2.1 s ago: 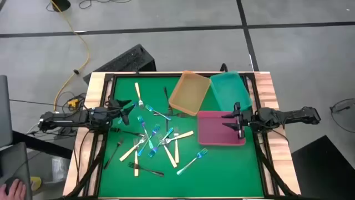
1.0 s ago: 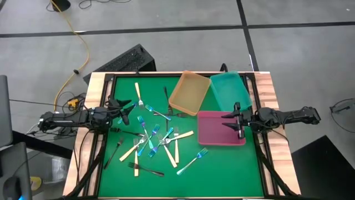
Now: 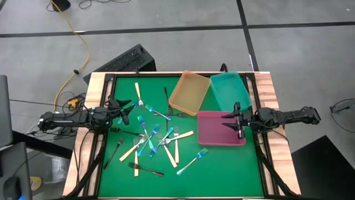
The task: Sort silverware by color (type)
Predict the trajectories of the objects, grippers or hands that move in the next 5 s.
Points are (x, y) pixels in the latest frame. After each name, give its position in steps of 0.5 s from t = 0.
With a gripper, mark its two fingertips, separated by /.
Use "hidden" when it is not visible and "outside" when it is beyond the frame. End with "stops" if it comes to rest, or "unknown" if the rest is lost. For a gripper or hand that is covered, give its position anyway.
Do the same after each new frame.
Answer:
robot's left gripper: (132, 101)/(135, 105) (132, 101)/(135, 105) (132, 101)/(135, 105) (133, 100)/(135, 104) (132, 99)/(135, 102) (131, 96)/(134, 99) (130, 92)/(133, 95) (140, 81)/(145, 84) (139, 80)/(143, 82) stops
robot's right gripper: (222, 124)/(221, 118) (222, 124)/(221, 118) (222, 123)/(221, 117) (225, 119)/(224, 112) (226, 118)/(225, 112) (225, 113)/(225, 107) (227, 105)/(228, 100) (227, 104)/(228, 99) (227, 98)/(230, 94) (218, 93)/(222, 89) (191, 117)/(191, 110)

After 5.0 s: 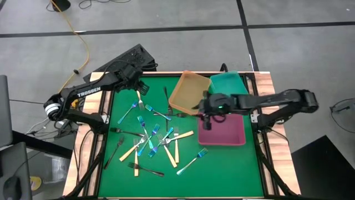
wooden-handled fork: (179, 137) (179, 137) (179, 137) (179, 137) (179, 137) (177, 137) (176, 136) (174, 134) (173, 128) (177, 111) (184, 89)
robot's left gripper: (138, 80)/(142, 83) (139, 78)/(143, 81) (134, 74)/(138, 78) stops
robot's right gripper: (191, 117)/(191, 110) (182, 131)/(180, 122) (184, 141)/(182, 133) (183, 142)/(181, 133) (183, 139)/(181, 130) (183, 139)/(181, 130) (183, 136)/(182, 132) (182, 134)/(181, 132) (179, 128)/(179, 125) (179, 110)/(179, 107) (191, 89)/(190, 87)

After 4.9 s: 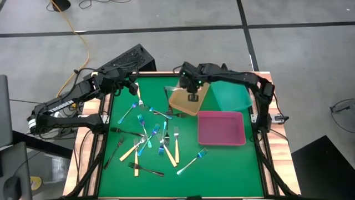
wooden-handled fork: (182, 89) (193, 92) (194, 92) (193, 90) (194, 91) (194, 92) stops
robot's right gripper: (188, 91)/(188, 88) (194, 92)/(193, 89) (194, 92)/(193, 90) (192, 91)/(192, 89) (194, 91)/(194, 89) (196, 93)/(196, 90) (197, 93)/(197, 91) (197, 94)/(196, 91) (196, 94)/(196, 90) (191, 89)/(191, 84) (178, 101)/(179, 96)

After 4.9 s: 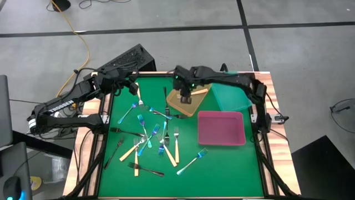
robot's right gripper: (181, 95)/(181, 90) (173, 118)/(172, 113) (168, 120)/(168, 114) (166, 115)/(167, 109) (169, 116)/(169, 111) (168, 118)/(168, 113) (168, 119)/(168, 114) (169, 115)/(169, 111) (169, 114)/(169, 112) (169, 114)/(169, 114) (164, 120)/(164, 120)

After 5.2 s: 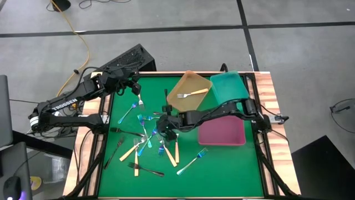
black fork: (167, 103) (167, 103) (167, 103) (167, 103) (167, 103) (166, 103) (164, 103) (162, 104) (160, 106) stops
black fork: (168, 115) (168, 115) (168, 115) (168, 115) (168, 115) (168, 117) (169, 120) (170, 124) stops
robot's right gripper: (161, 121)/(161, 121) (163, 112)/(165, 107) (162, 109)/(165, 105) (163, 106)/(163, 105) (168, 110)/(168, 110) (169, 110)/(169, 110) (169, 115)/(169, 115) (164, 111)/(164, 110) (165, 103)/(165, 102) stops

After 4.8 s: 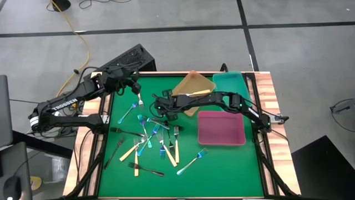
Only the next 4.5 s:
robot's right gripper: (167, 103)/(167, 103) (165, 109)/(165, 109) (166, 102)/(166, 102) (161, 111)/(161, 111) (173, 96)/(173, 96) (171, 97)/(171, 97) (160, 115)/(159, 112) (170, 124)/(169, 118) (170, 127)/(170, 122) (172, 126)/(172, 123)

